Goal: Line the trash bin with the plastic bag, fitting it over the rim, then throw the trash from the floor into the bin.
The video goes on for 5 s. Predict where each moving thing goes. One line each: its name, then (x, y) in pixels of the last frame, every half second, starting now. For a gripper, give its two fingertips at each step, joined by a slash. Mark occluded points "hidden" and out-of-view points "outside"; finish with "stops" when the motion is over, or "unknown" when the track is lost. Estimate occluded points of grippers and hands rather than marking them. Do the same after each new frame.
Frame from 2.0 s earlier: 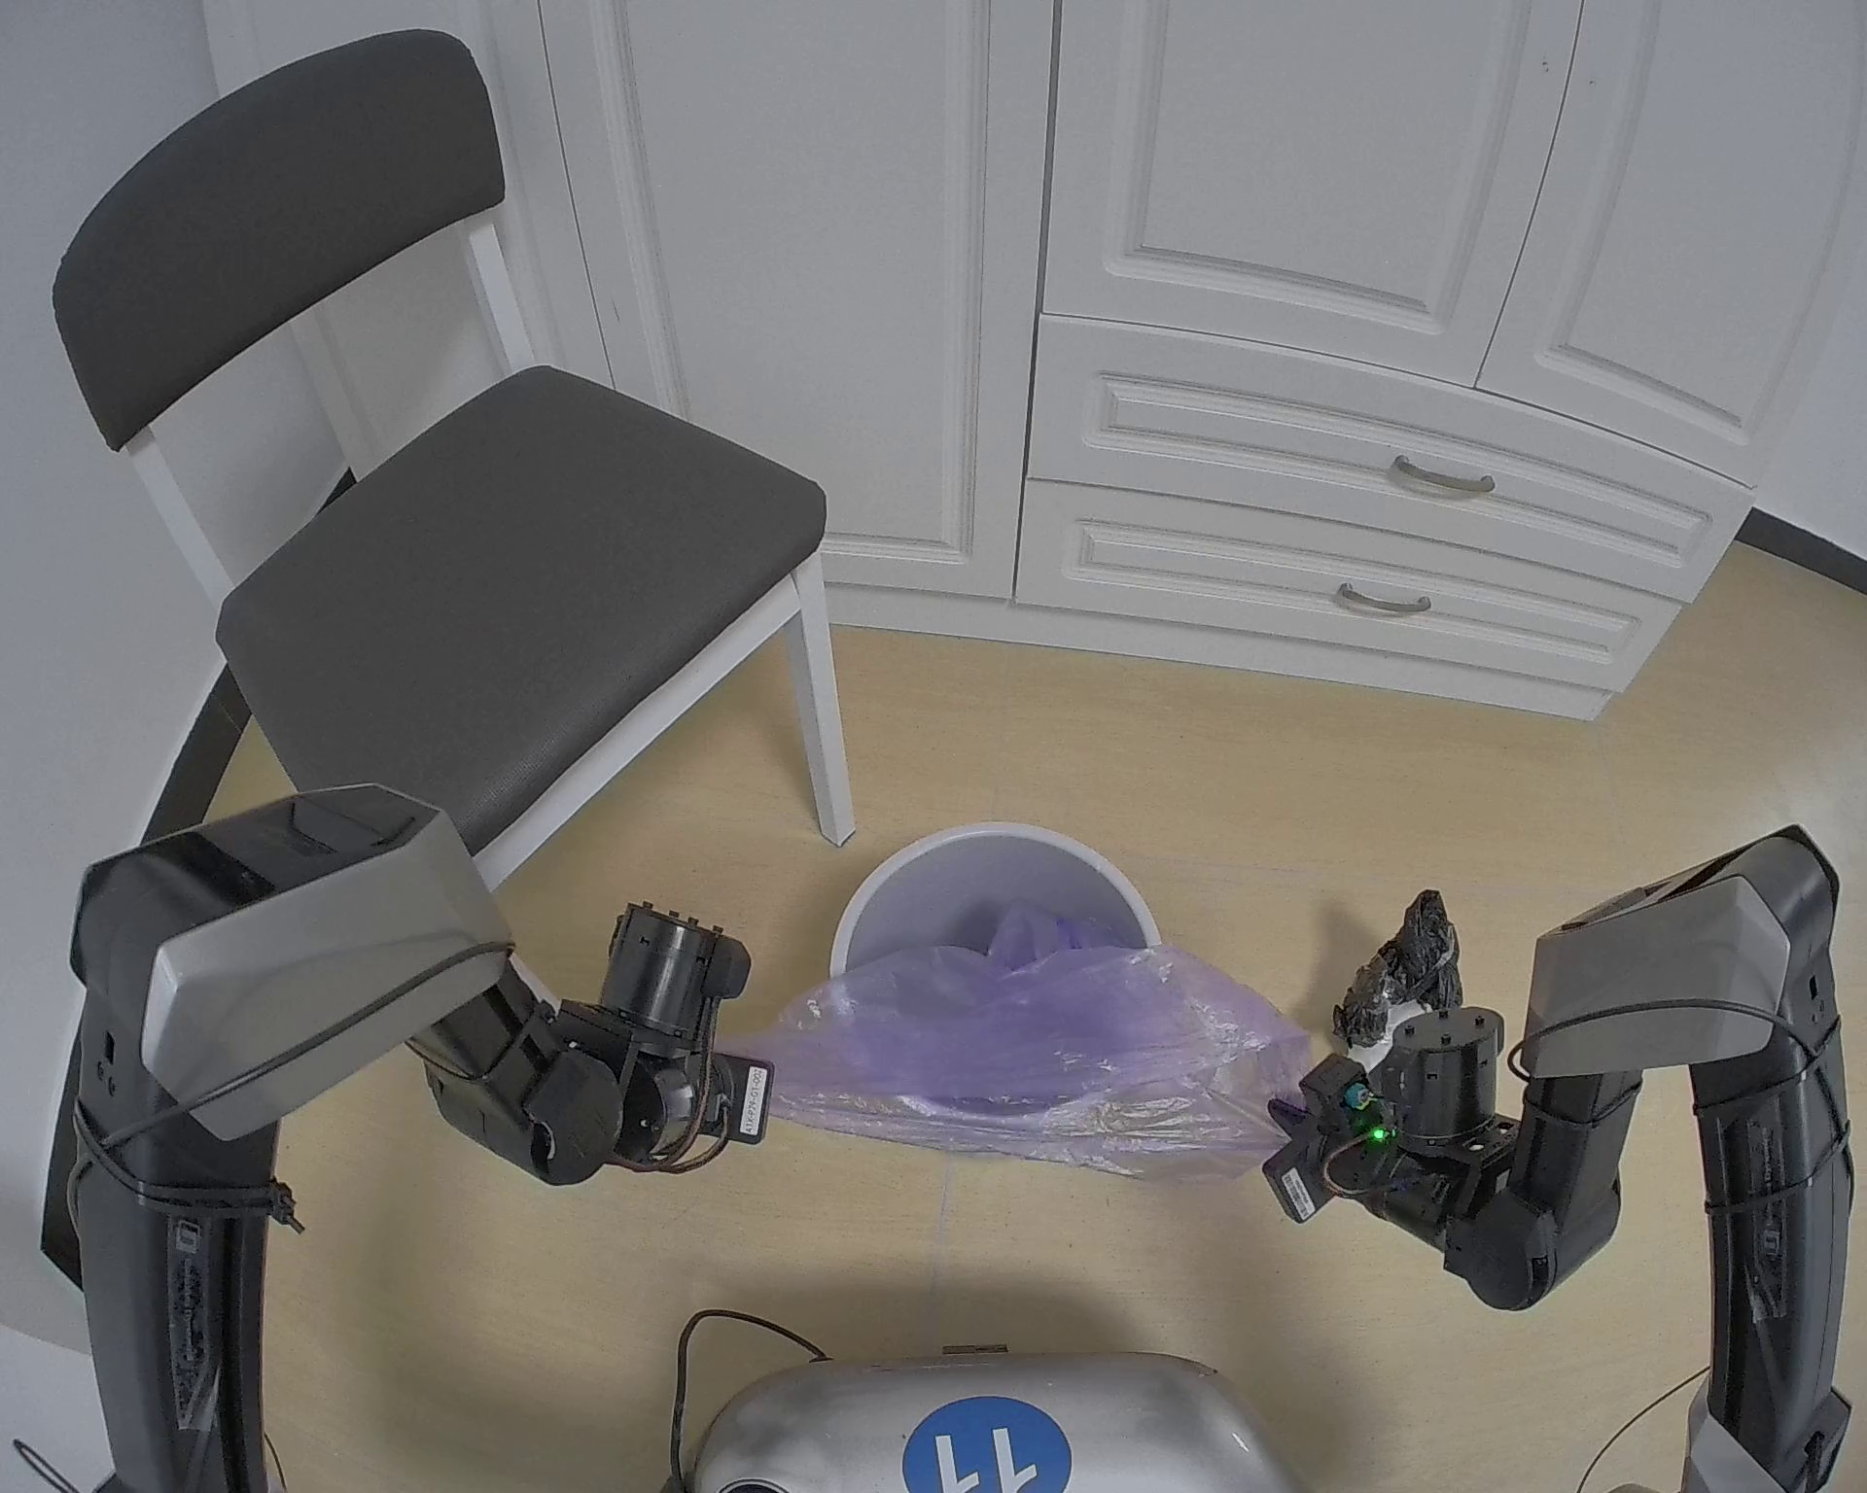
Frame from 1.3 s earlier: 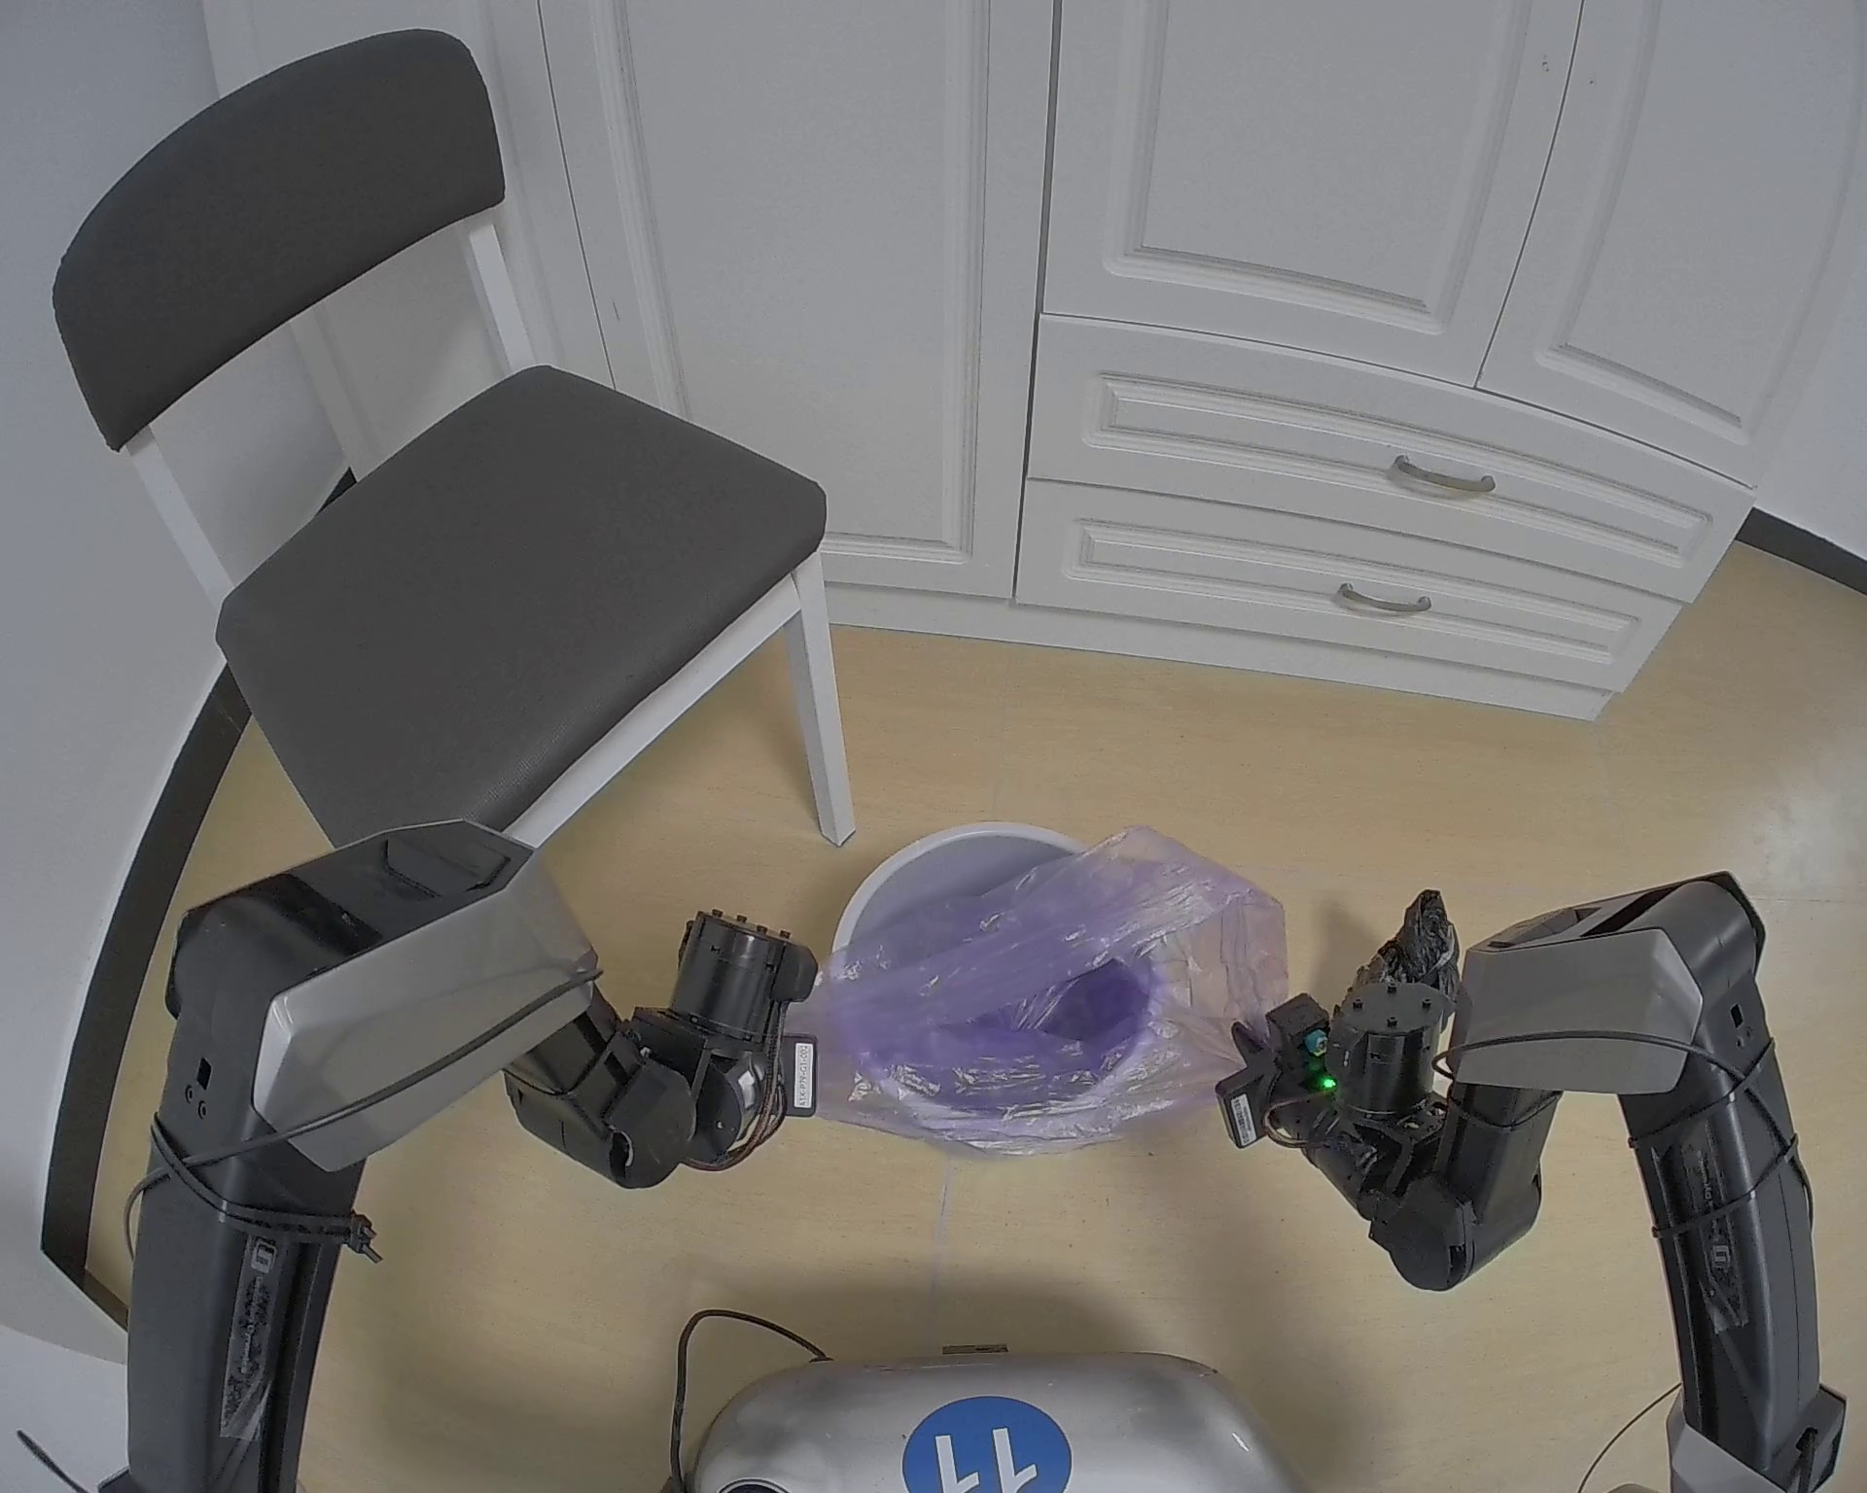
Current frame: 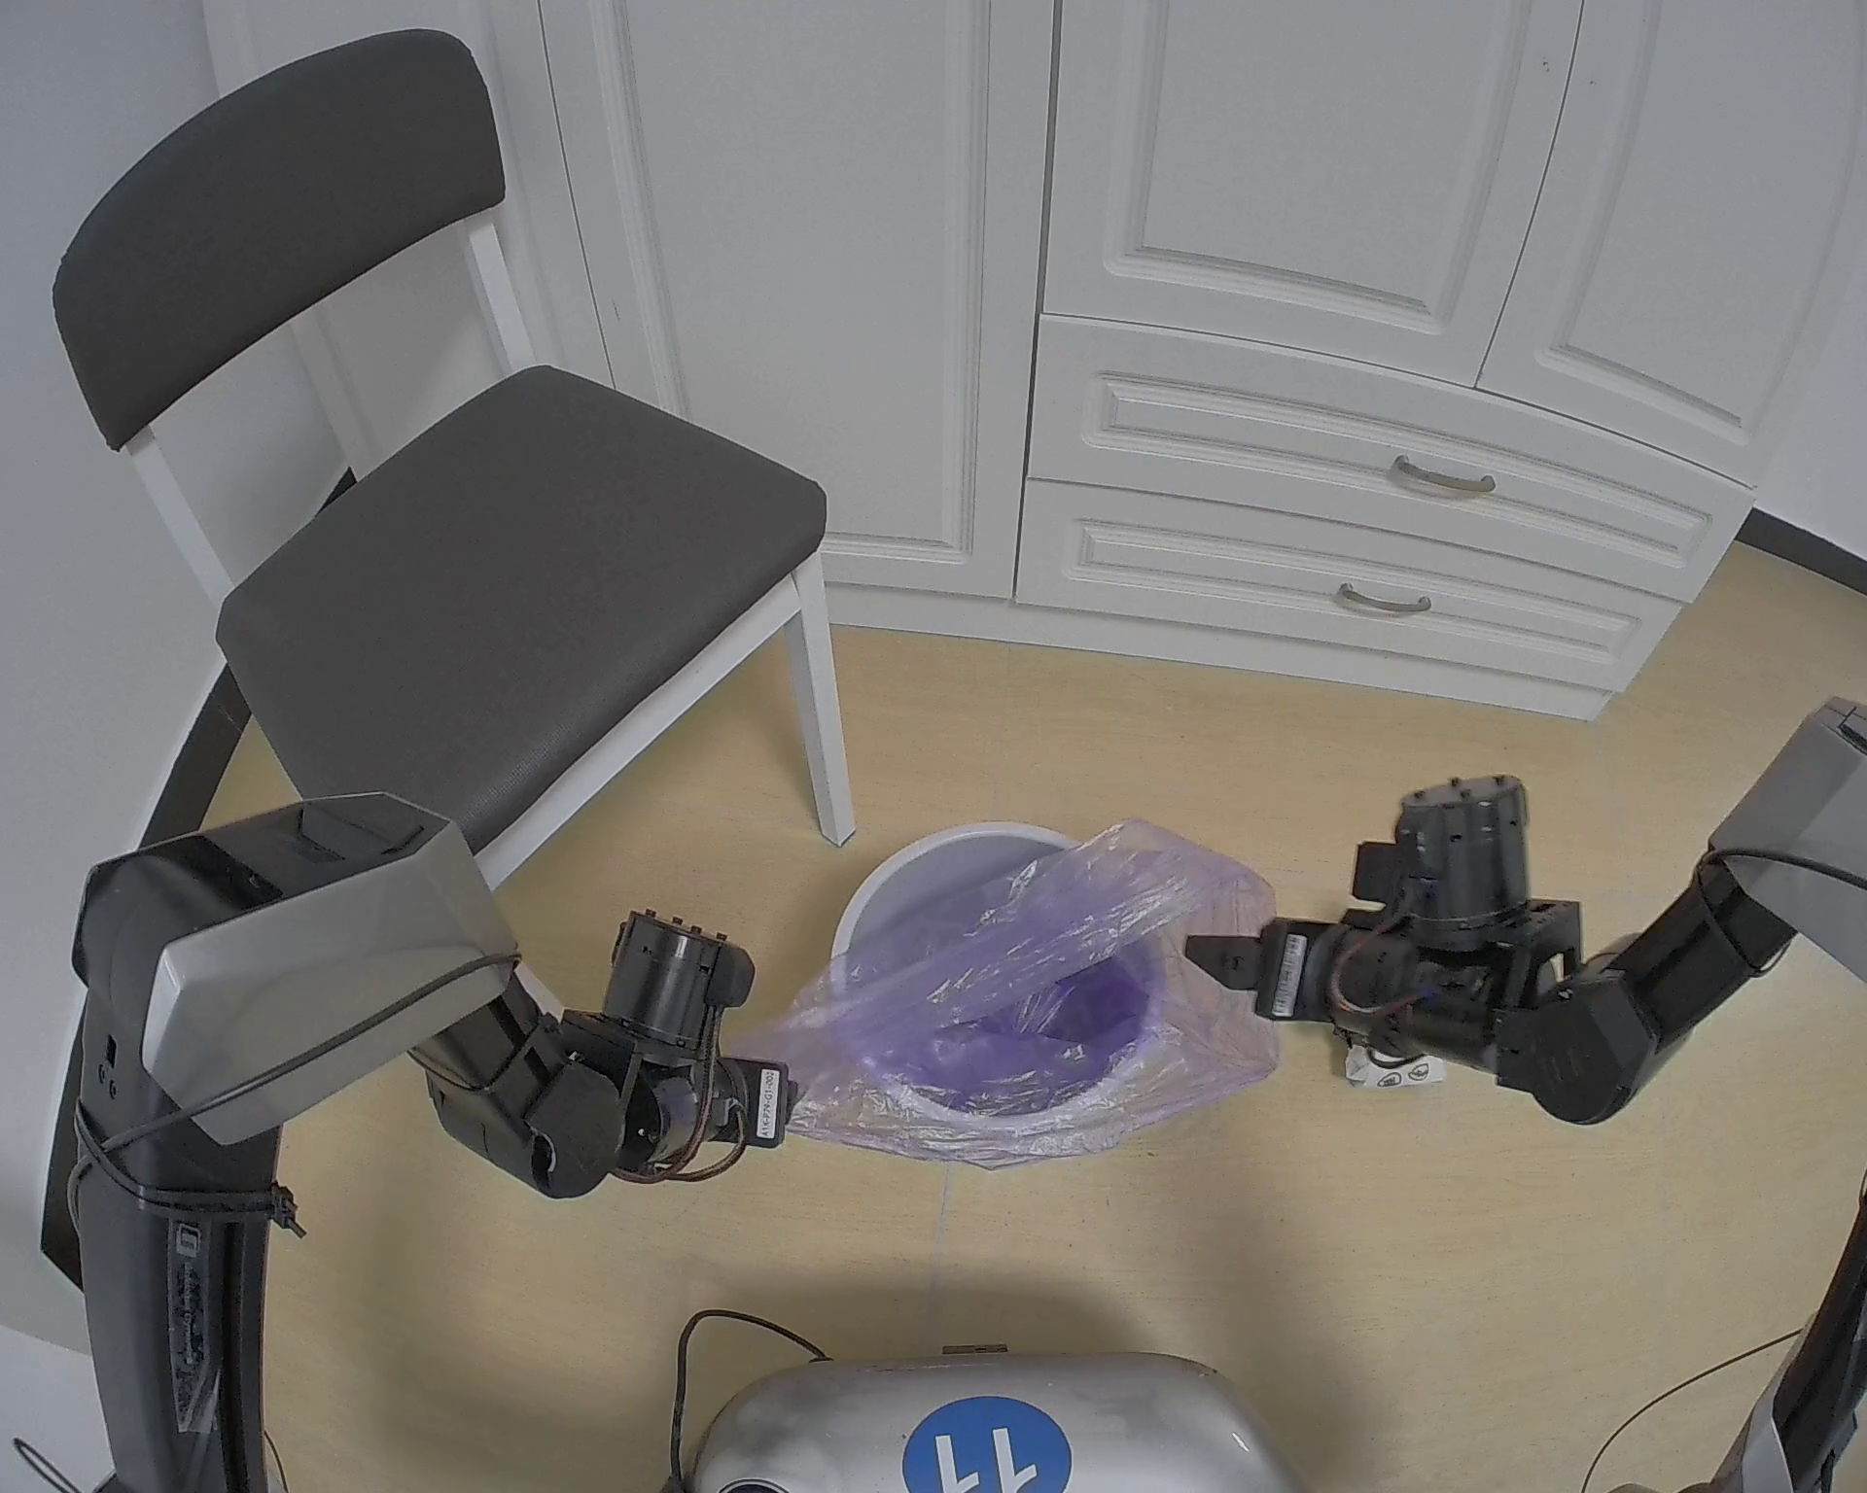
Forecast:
robot's left gripper: (687, 1072)/(786, 1085) (679, 1081)/(812, 1148) (780, 912)/(917, 1014) (942, 888)/(1060, 990) (998, 838)/(1114, 929) (1054, 878)/(1061, 883) (937, 890)/(943, 895) (932, 887)/(938, 891) (888, 887)/(940, 906) (812, 889)/(943, 934) (732, 994)/(866, 1064)
robot's right gripper: (1199, 946)/(1322, 953) (1115, 883)/(1258, 904) (1215, 841)/(1363, 842) (1313, 774)/(1457, 769) (1319, 790)/(1460, 784) (1324, 802)/(1460, 798) (1308, 828)/(1445, 818) (1290, 859)/(1427, 845) (1282, 882)/(1417, 866) (1280, 891)/(1415, 874) (1277, 902)/(1412, 881)

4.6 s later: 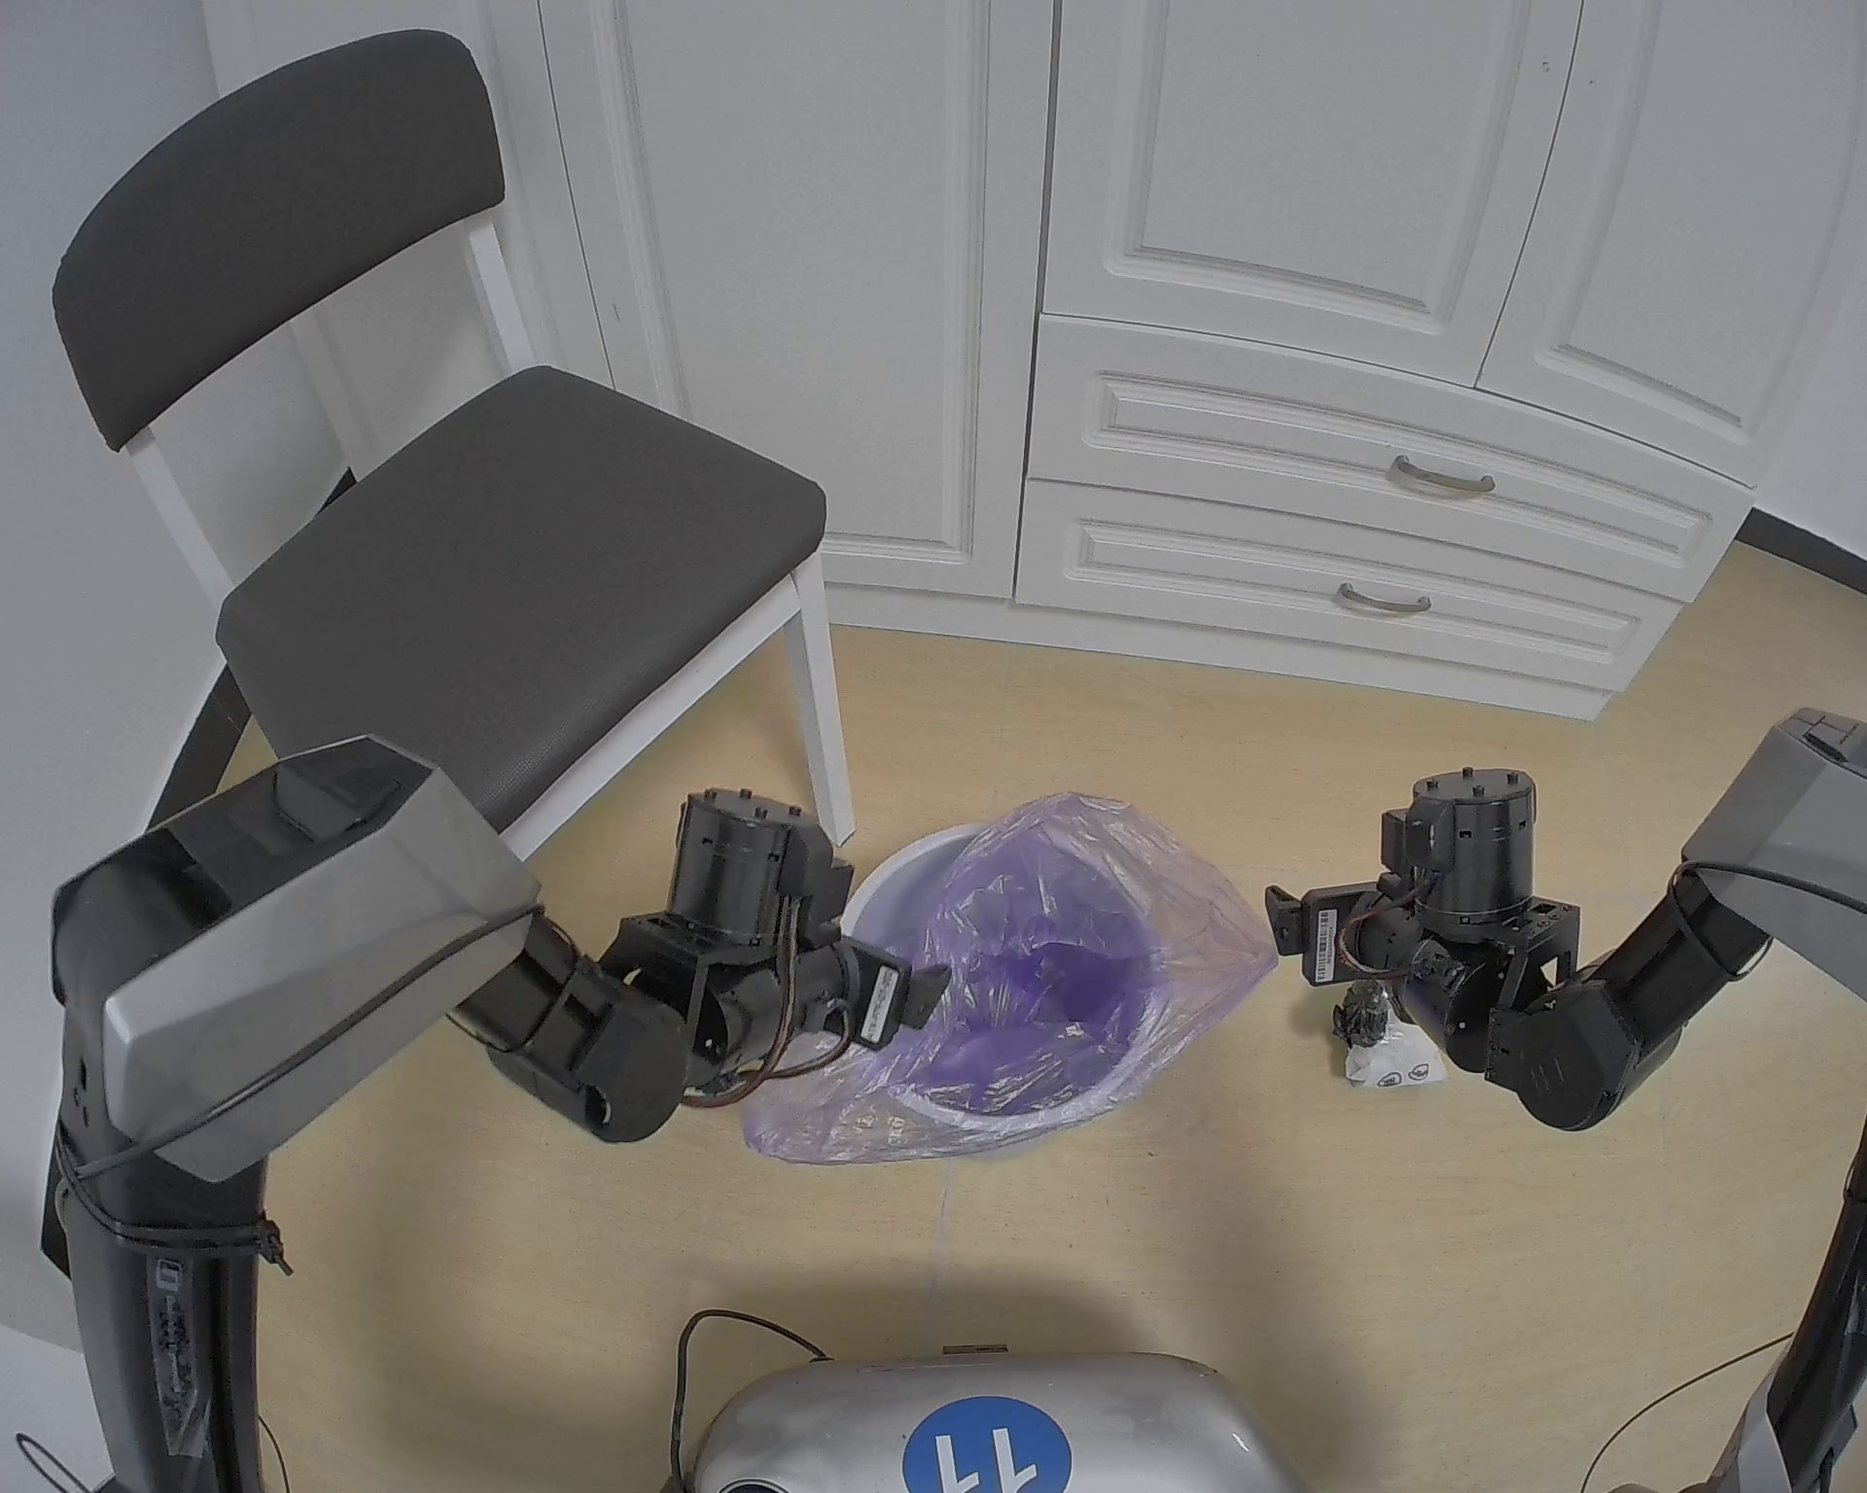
robot's left gripper: (802, 916)/(935, 968) (730, 1002)/(863, 1074) (780, 992)/(907, 1068) (827, 967)/(951, 1045) (744, 884)/(869, 951) (699, 808)/(835, 841) (682, 852)/(826, 877) (727, 901)/(872, 926) (712, 896)/(852, 895) (699, 884)/(830, 863) (715, 853)/(838, 817)
robot's right gripper: (1279, 894)/(1413, 876) (1277, 902)/(1411, 882) (1276, 908)/(1409, 887) (1276, 908)/(1410, 887) (1278, 906)/(1411, 886) (1262, 855)/(1396, 842) (1205, 879)/(1338, 859) (1158, 842)/(1288, 849) (1153, 841)/(1275, 862) (1159, 805)/(1275, 831) (1165, 788)/(1274, 821)

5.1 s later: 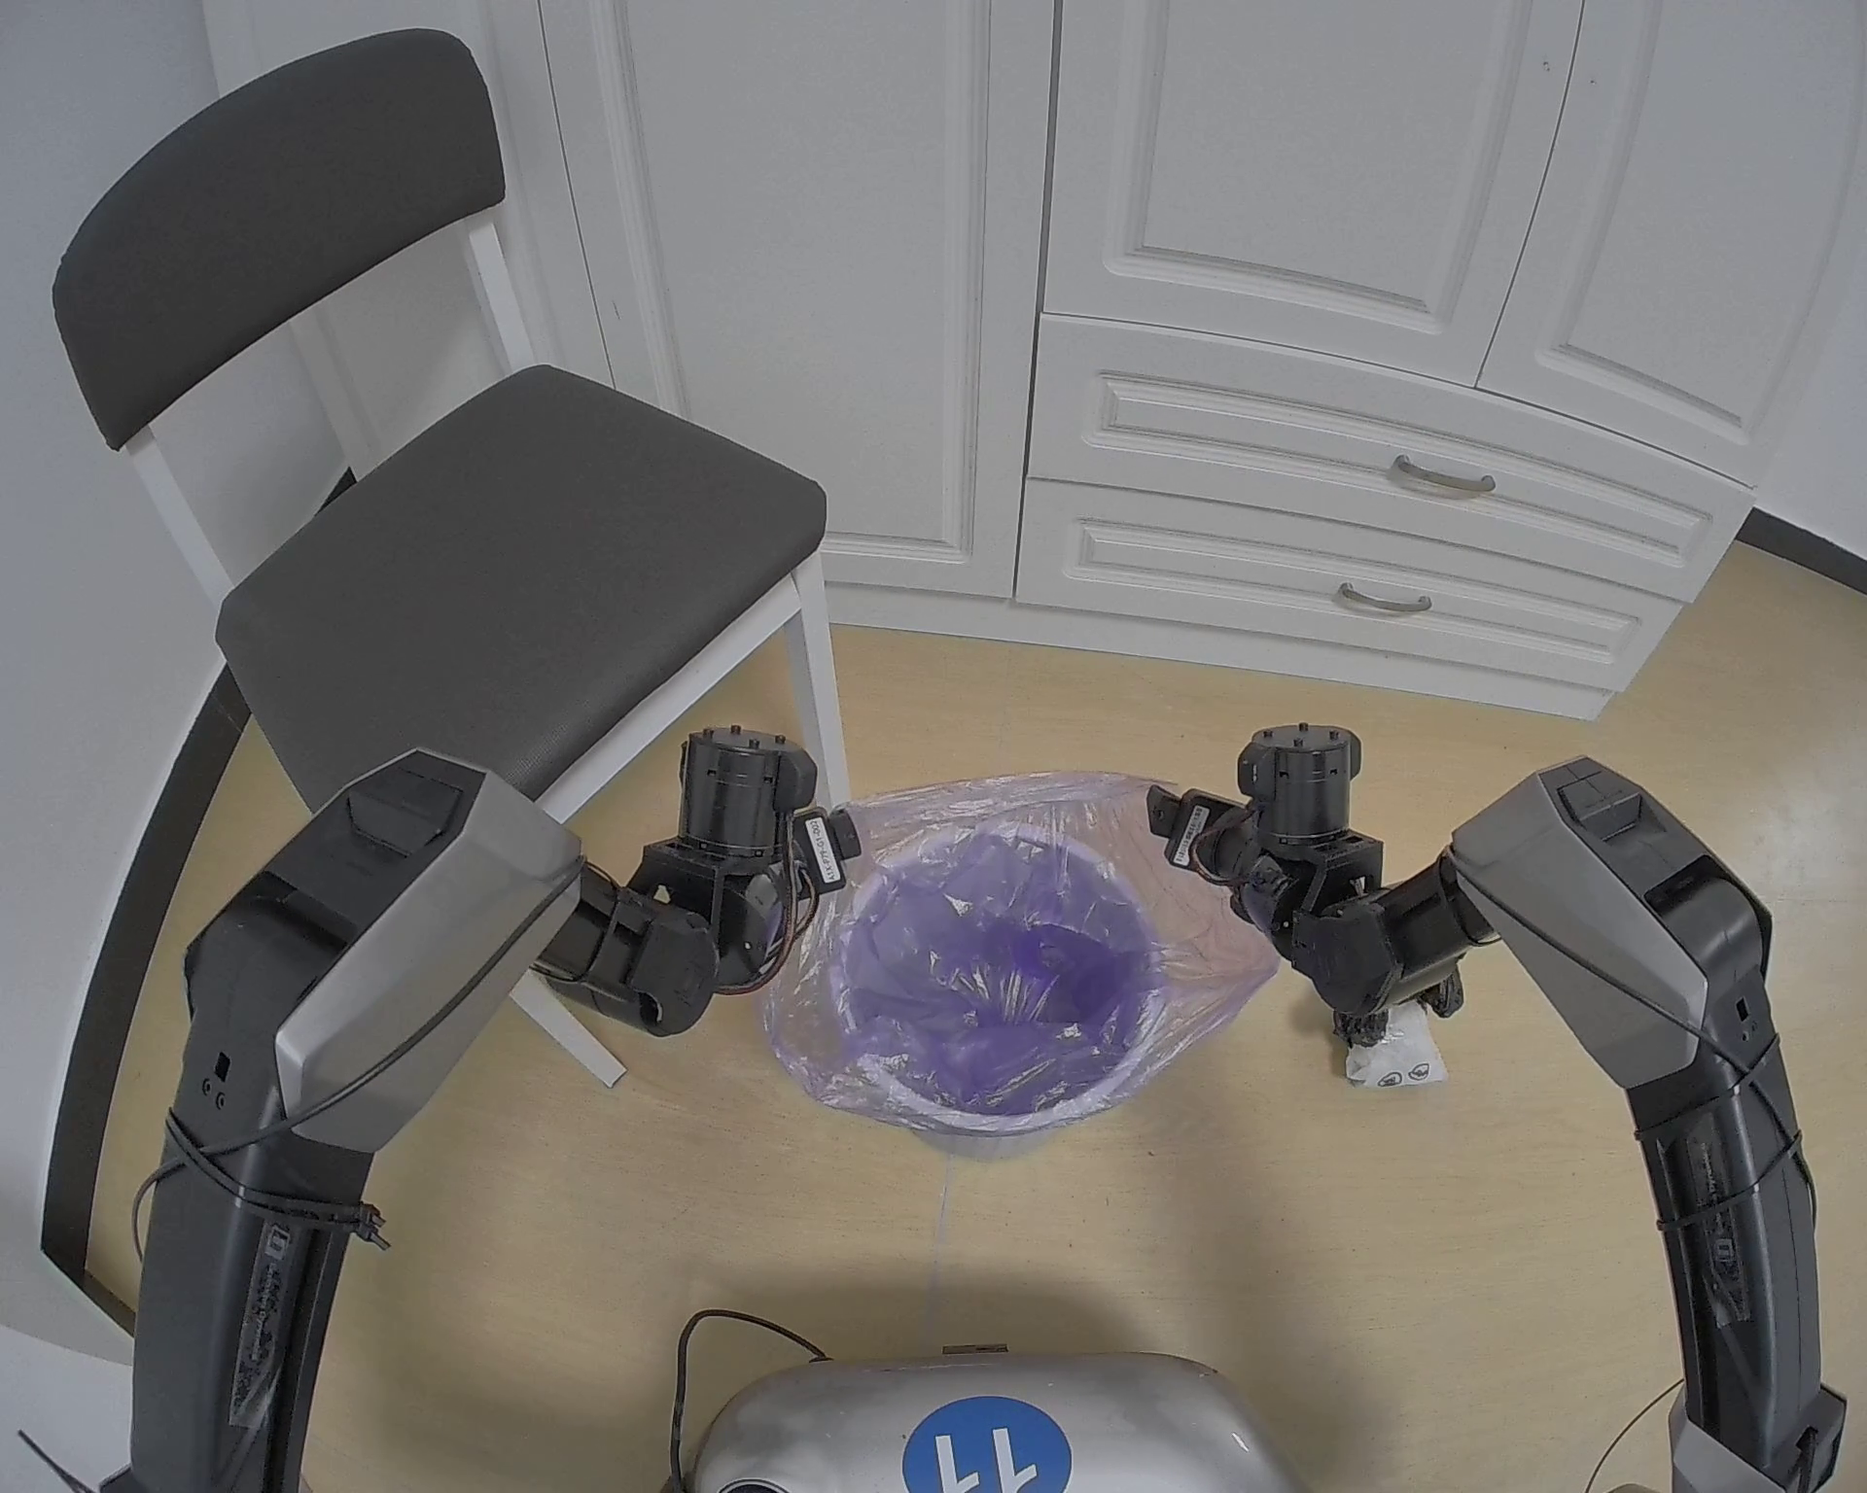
robot's left gripper: (714, 853)/(837, 817) (722, 841)/(837, 798) (706, 893)/(818, 854) (675, 870)/(799, 836) (665, 865)/(799, 838) (649, 863)/(785, 841) (662, 874)/(799, 855) (680, 863)/(817, 859) (675, 885)/(808, 882) (675, 920)/(803, 917) (642, 952)/(770, 947)
robot's right gripper: (1162, 795)/(1270, 827) (1150, 803)/(1251, 841) (1146, 846)/(1246, 882) (1151, 827)/(1269, 848) (1207, 732)/(1360, 688) (1257, 937)/(1411, 804) (1300, 929)/(1458, 787) (1316, 778)/(1466, 700) (1271, 869)/(1396, 842) (1236, 939)/(1345, 924) (1213, 1010)/(1319, 991)

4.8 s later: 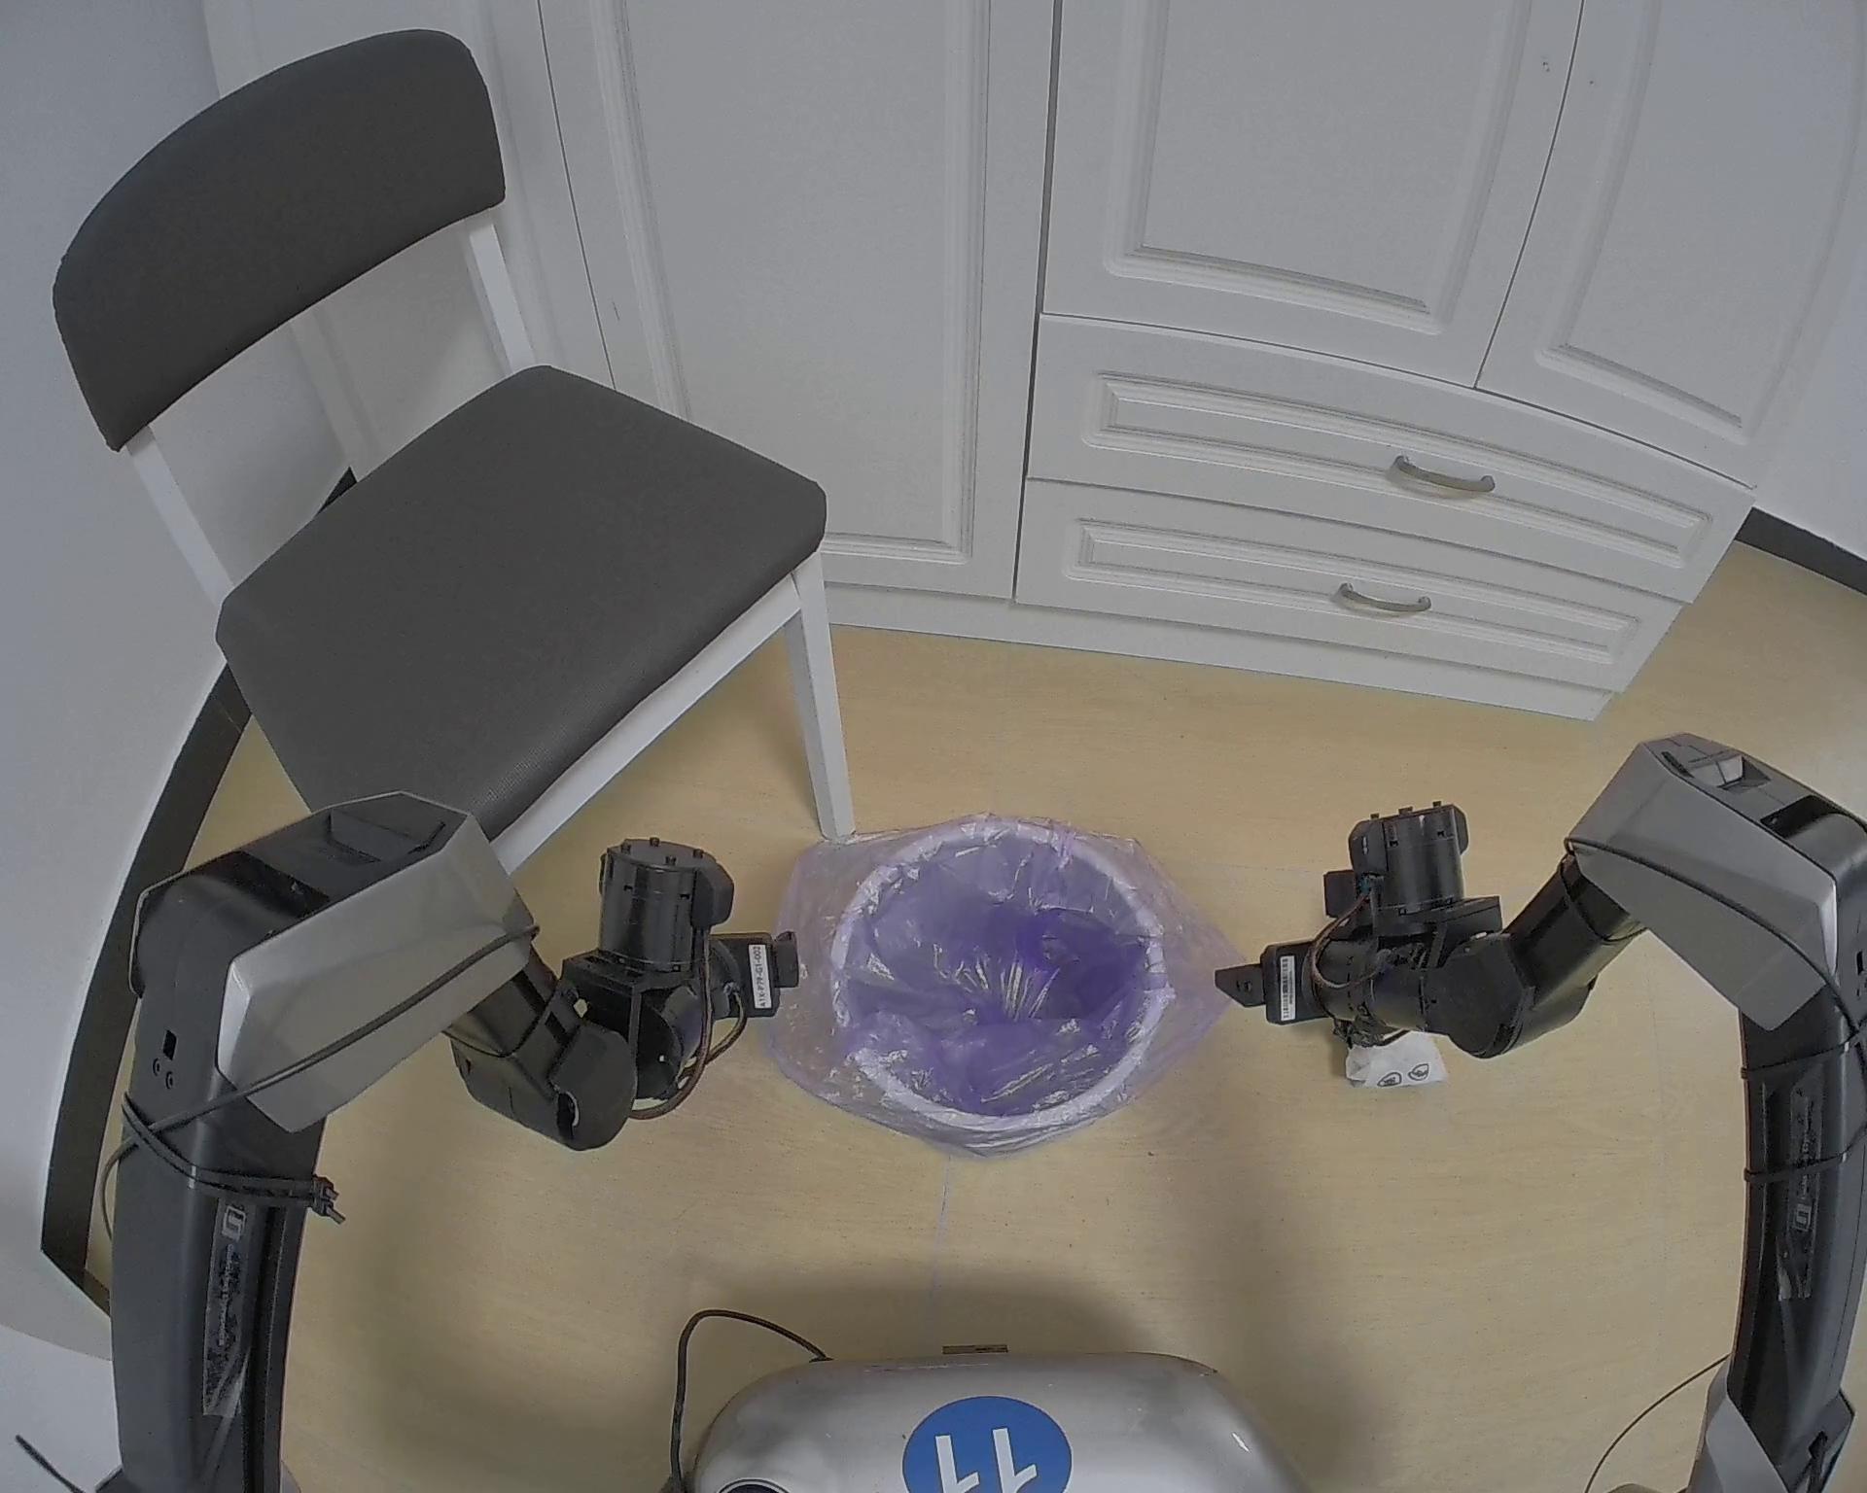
robot's left gripper: (657, 942)/(785, 938) (637, 951)/(765, 945) (668, 976)/(794, 975) (681, 979)/(798, 976) (704, 973)/(814, 971) (713, 965)/(823, 968) (730, 964)/(838, 966) (715, 966)/(823, 964) (688, 963)/(805, 956) (725, 878)/(858, 872) (888, 826)/(1034, 834)
robot's right gripper: (1226, 977)/(1334, 961) (1189, 1020)/(1293, 1008) (1173, 1011)/(1274, 1008) (1164, 1013)/(1265, 1008) (1158, 1067)/(1255, 1053) (1161, 1071)/(1259, 1055) (1157, 1060)/(1253, 1046) (1180, 1033)/(1277, 1022) (1244, 945)/(1342, 935) (1303, 812)/(1404, 805) (1349, 749)/(1457, 739)

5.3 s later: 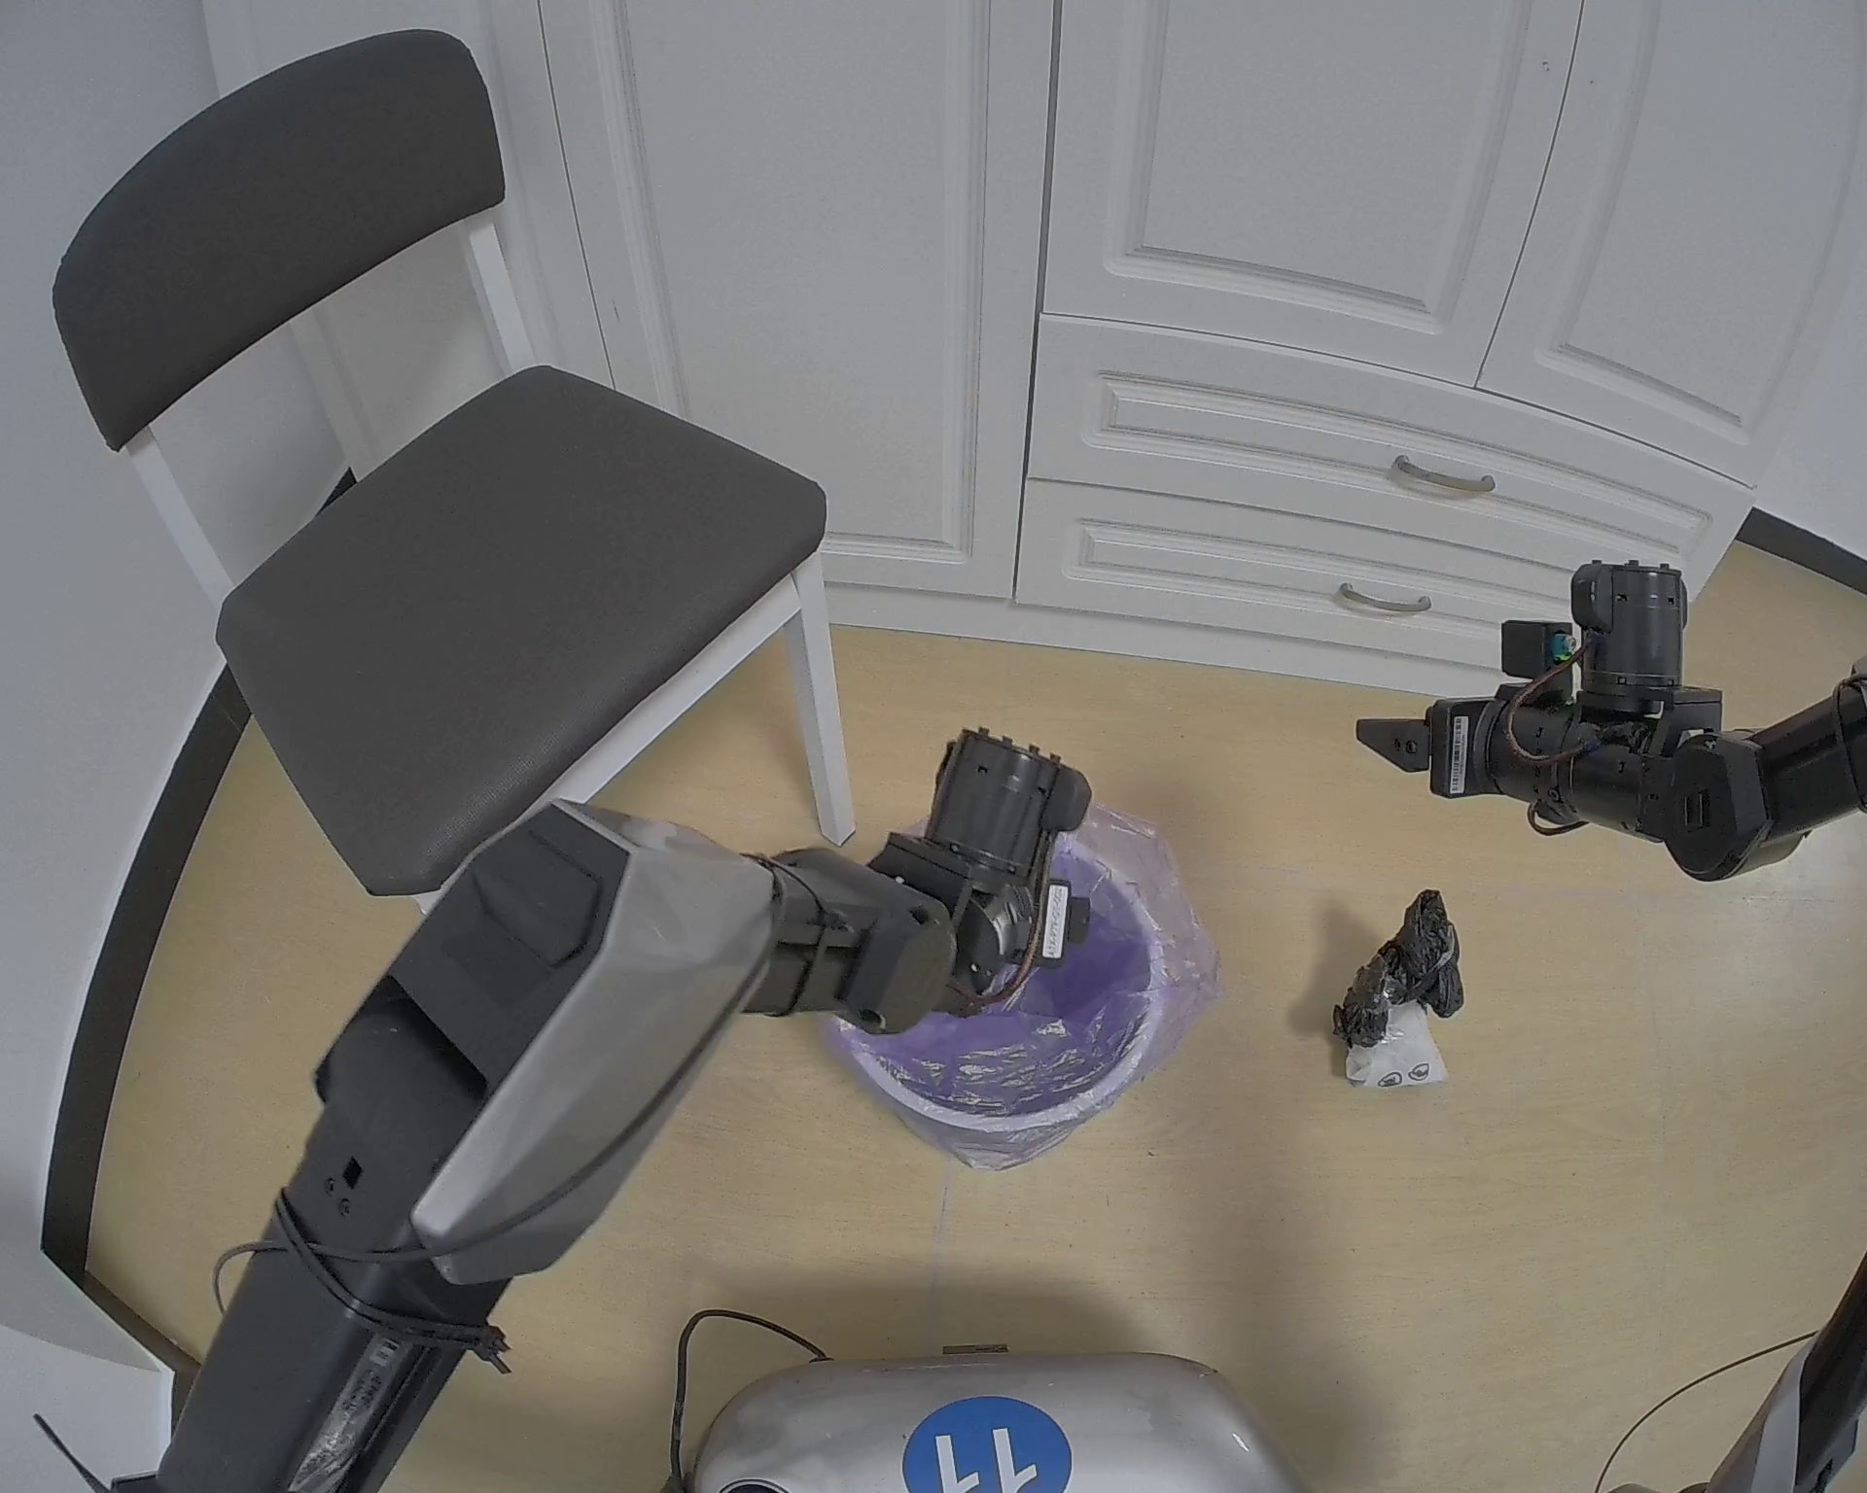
robot's left gripper: (922, 888)/(1062, 901) (934, 897)/(1066, 900) (899, 913)/(1024, 915) (912, 921)/(1036, 925) (920, 892)/(1048, 886) (910, 926)/(1053, 918) (829, 808)/(992, 784) (784, 784)/(946, 748) (742, 805)/(910, 769) (588, 867)/(756, 834) (433, 900)/(598, 872)
robot's right gripper: (1366, 731)/(1475, 722) (1376, 713)/(1484, 707) (1366, 733)/(1473, 725) (1359, 751)/(1466, 739) (1272, 753)/(1383, 748) (1163, 803)/(1271, 810) (1140, 879)/(1243, 886) (1151, 912)/(1250, 925) (1204, 844)/(1308, 860) (1349, 818)/(1465, 829) (1544, 779)/(1663, 774)

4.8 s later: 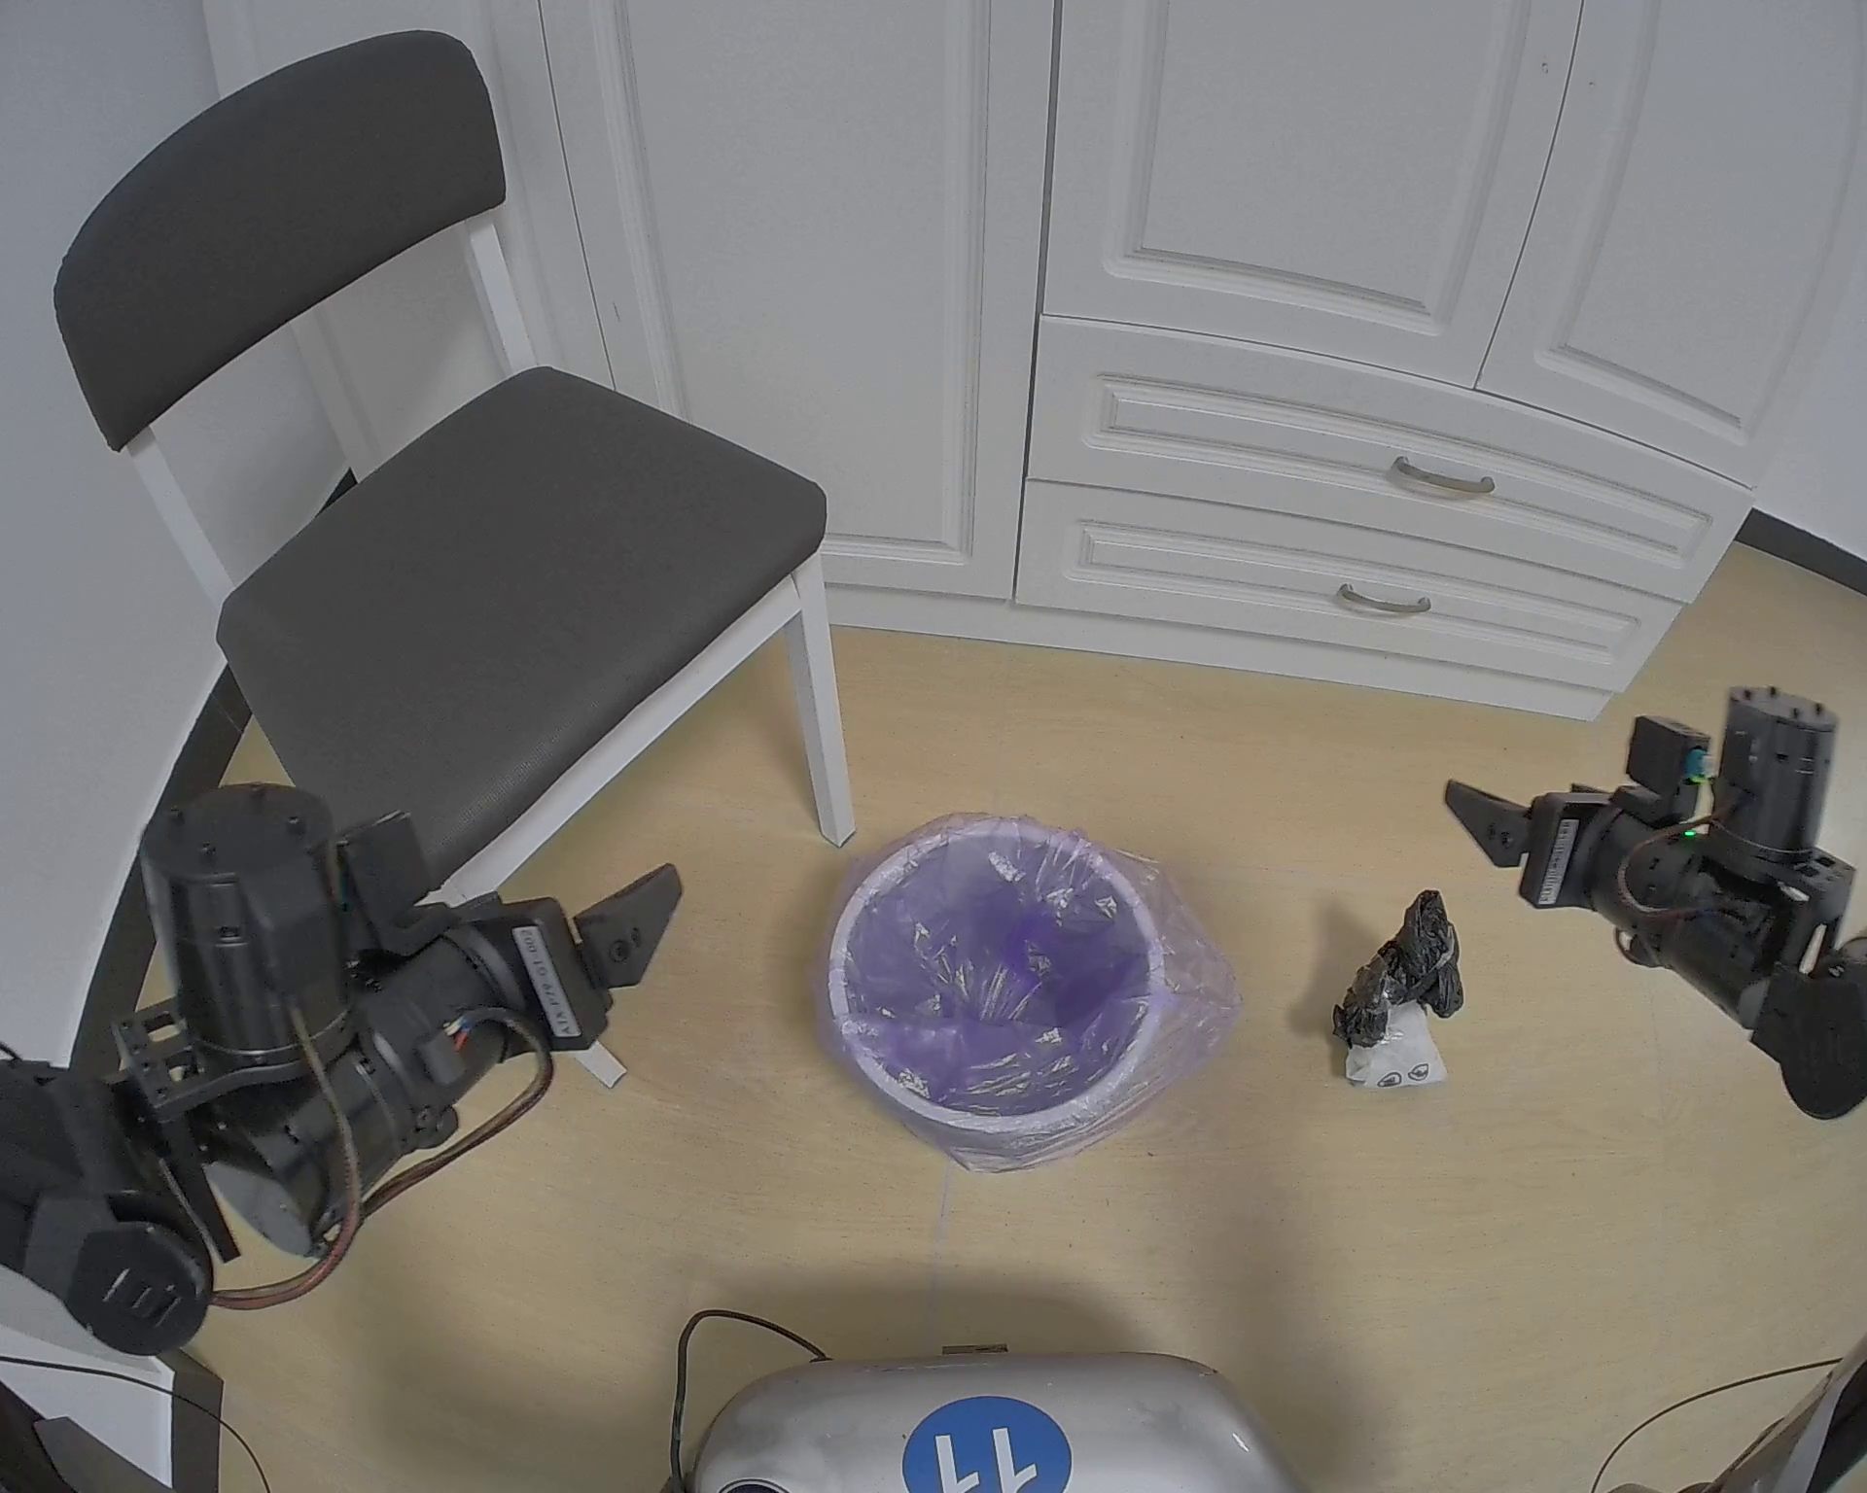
robot's left gripper: (499, 903)/(666, 875) (333, 861)/(507, 869) (220, 839)/(395, 868) (257, 919)/(431, 963) (284, 847)/(442, 858) (301, 812)/(457, 811) (306, 864)/(463, 862) (271, 852)/(421, 813) (282, 813)/(430, 776) (277, 817)/(425, 782) (285, 820)/(434, 791)
robot's right gripper: (1458, 790)/(1575, 793) (1682, 784)/(1798, 762) (1750, 816)/(1862, 787) (1757, 933)/(1853, 906) (1619, 904)/(1742, 891) (1496, 838)/(1614, 847) (1478, 875)/(1590, 887) (1432, 901)/(1534, 917) (1400, 907)/(1489, 940) (1385, 895)/(1465, 940) (1394, 905)/(1472, 949)

